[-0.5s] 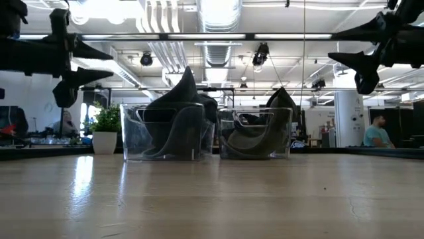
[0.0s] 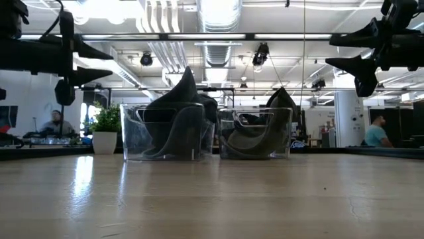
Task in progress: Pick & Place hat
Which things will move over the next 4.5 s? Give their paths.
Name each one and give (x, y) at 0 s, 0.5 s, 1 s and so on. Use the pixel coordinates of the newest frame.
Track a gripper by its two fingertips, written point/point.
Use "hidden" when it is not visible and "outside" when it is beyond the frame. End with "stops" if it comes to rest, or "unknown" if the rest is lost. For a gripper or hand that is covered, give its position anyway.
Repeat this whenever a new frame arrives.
robot's right gripper: (329, 44)/(325, 60) (328, 48)/(324, 62) (329, 56)/(325, 60) (351, 51)/(336, 58) stops

